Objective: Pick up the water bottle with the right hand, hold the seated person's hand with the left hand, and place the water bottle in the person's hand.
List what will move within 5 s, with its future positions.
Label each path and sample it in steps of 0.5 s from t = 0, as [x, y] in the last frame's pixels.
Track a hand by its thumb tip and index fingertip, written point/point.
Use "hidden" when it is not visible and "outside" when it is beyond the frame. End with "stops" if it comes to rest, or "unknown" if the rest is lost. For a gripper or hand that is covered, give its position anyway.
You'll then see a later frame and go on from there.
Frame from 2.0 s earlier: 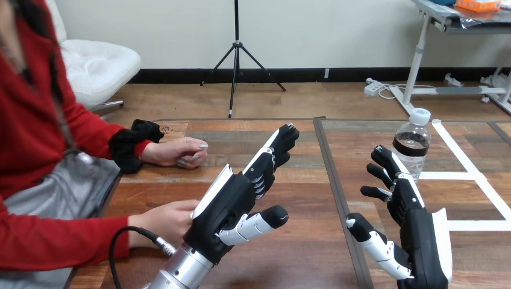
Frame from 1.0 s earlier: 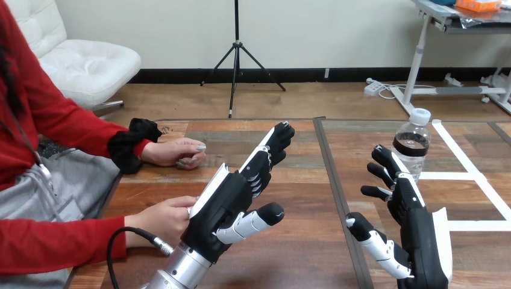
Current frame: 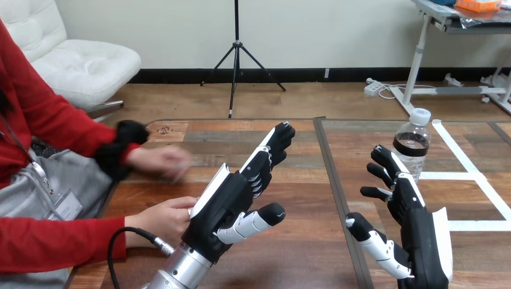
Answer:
left robot hand: [281, 212]/[287, 123] [283, 213]/[289, 124] [287, 214]/[293, 125] [291, 215]/[295, 125] stops
right robot hand: [349, 219]/[377, 148] [354, 219]/[382, 148] [383, 201]/[407, 126] [395, 182]/[424, 104] [403, 162]/[438, 85] [411, 142]/[452, 66] [418, 127]/[463, 55] [424, 119]/[469, 57] [431, 112]/[476, 59] [429, 117]/[471, 72] [419, 132]/[456, 91]
human hand, with black scrunchie on the right: [184, 160]/[186, 168] [110, 212]/[136, 209] [131, 205]/[147, 198] [167, 192]/[173, 186] [163, 192]/[169, 187] [158, 192]/[165, 187] [162, 184]/[168, 182] [179, 165]/[182, 168] [196, 146]/[196, 154] [202, 139]/[200, 149] [202, 141]/[198, 151]

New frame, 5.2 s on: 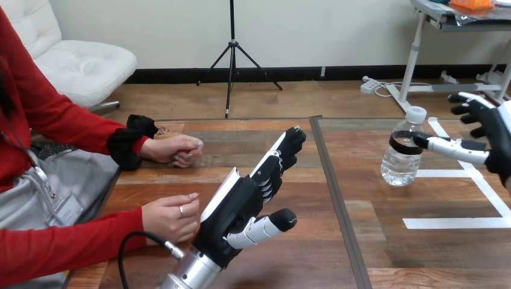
left robot hand: [293, 218]/[298, 128] [291, 226]/[295, 137] [290, 229]/[294, 139] [289, 232]/[293, 140] [288, 234]/[293, 142] [289, 237]/[295, 143] [288, 240]/[294, 145] [285, 240]/[291, 145] [284, 243]/[290, 145] stops
right robot hand: [414, 138]/[450, 98] [406, 143]/[441, 105] [400, 139]/[436, 102] [398, 133]/[435, 94] [402, 123]/[438, 82] [404, 118]/[441, 76] [403, 120]/[440, 76] [403, 122]/[438, 79] [399, 126]/[433, 83] [390, 131]/[422, 87] [380, 137]/[408, 91]

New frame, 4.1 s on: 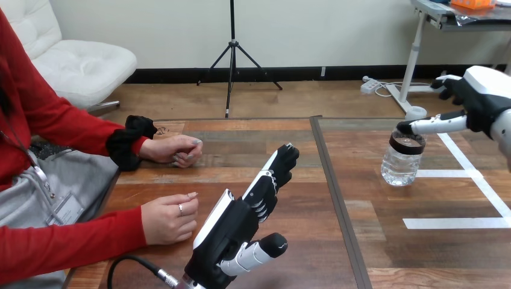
clear water bottle with black band: [405, 149] [405, 149] [405, 149] [405, 149] [404, 150] [403, 151] [402, 155] [401, 160] [400, 164] stops
right robot hand: [398, 127]/[432, 84] [388, 133]/[419, 88] [378, 138]/[406, 91] [368, 144]/[393, 95] [371, 146]/[391, 95] [374, 147]/[389, 96] [374, 150]/[386, 102] [374, 153]/[383, 109] [374, 157]/[379, 117] [366, 153]/[373, 108] [357, 148]/[365, 96]

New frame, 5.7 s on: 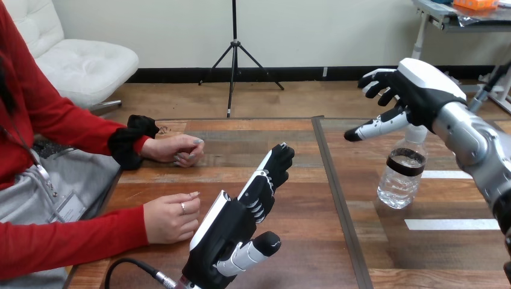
left robot hand: [277, 242]/[284, 144] [274, 239]/[283, 142] [271, 237]/[281, 140] [268, 234]/[279, 138] [260, 232]/[272, 136] [258, 233]/[271, 137] [259, 235]/[274, 138] [258, 235]/[274, 138] [258, 235]/[274, 139] [256, 236]/[274, 140] [250, 234]/[268, 138]
right robot hand: [347, 136]/[359, 82] [356, 125]/[377, 72] [365, 113]/[395, 62] [373, 104]/[411, 54] [380, 101]/[420, 53] [382, 106]/[422, 61] [376, 114]/[416, 70] [377, 119]/[416, 77] [372, 135]/[412, 97] [368, 146]/[409, 112] [368, 148]/[409, 113]

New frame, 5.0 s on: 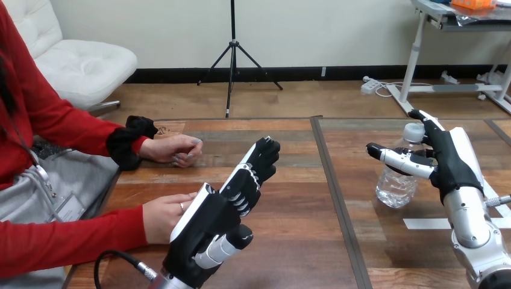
clear water bottle with black band: [401, 168] [399, 168] [394, 167] [389, 166] [389, 166] [387, 166] [383, 170] [378, 176] [381, 176] [384, 176] [379, 178]
left robot hand: [250, 234]/[268, 138] [244, 234]/[263, 137] [239, 232]/[259, 133] [236, 235]/[258, 133] [234, 239]/[255, 137] [233, 239]/[255, 135] [233, 238]/[255, 135] [234, 236]/[255, 133] [234, 235]/[254, 133] [235, 234]/[255, 134] [240, 235]/[257, 136]
right robot hand: [368, 148]/[409, 113] [368, 152]/[410, 120] [363, 169]/[414, 138] [359, 177]/[407, 148] [356, 183]/[406, 156] [355, 187]/[404, 156] [359, 189]/[403, 160] [357, 188]/[398, 163] [360, 185]/[400, 162] [364, 185]/[404, 163] [361, 187]/[400, 164]

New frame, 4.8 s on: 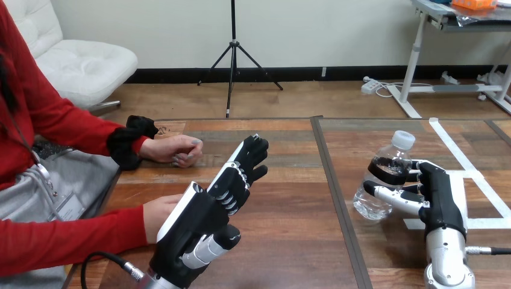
clear water bottle with black band: [384, 177] [372, 180] [356, 177] [344, 170] [337, 170] [334, 176] [331, 182] [324, 198] [317, 206] stops
left robot hand: [237, 235]/[256, 136] [244, 235]/[258, 137] [254, 242]/[259, 136] [255, 247]/[248, 127] [251, 238]/[235, 111] [226, 231]/[216, 112] [196, 230]/[197, 125] [170, 244]/[186, 153] [159, 255]/[183, 171] [155, 264]/[180, 182] [151, 270]/[174, 190]
right robot hand: [365, 186]/[406, 164] [355, 189]/[392, 164] [339, 189]/[374, 158] [328, 184]/[362, 147] [321, 187]/[355, 144] [319, 193]/[351, 148] [317, 199]/[348, 152] [317, 196]/[341, 150] [319, 186]/[340, 140] [320, 180]/[342, 133] [323, 180]/[345, 132]
human hand, with ring on the left: [198, 194]/[199, 203] [198, 194]/[199, 203] [198, 194]/[199, 203] [199, 194]/[200, 203] [200, 194]/[201, 203] [201, 194]/[202, 204] [201, 194]/[202, 204] [203, 195]/[203, 205] [207, 198]/[206, 207] stops

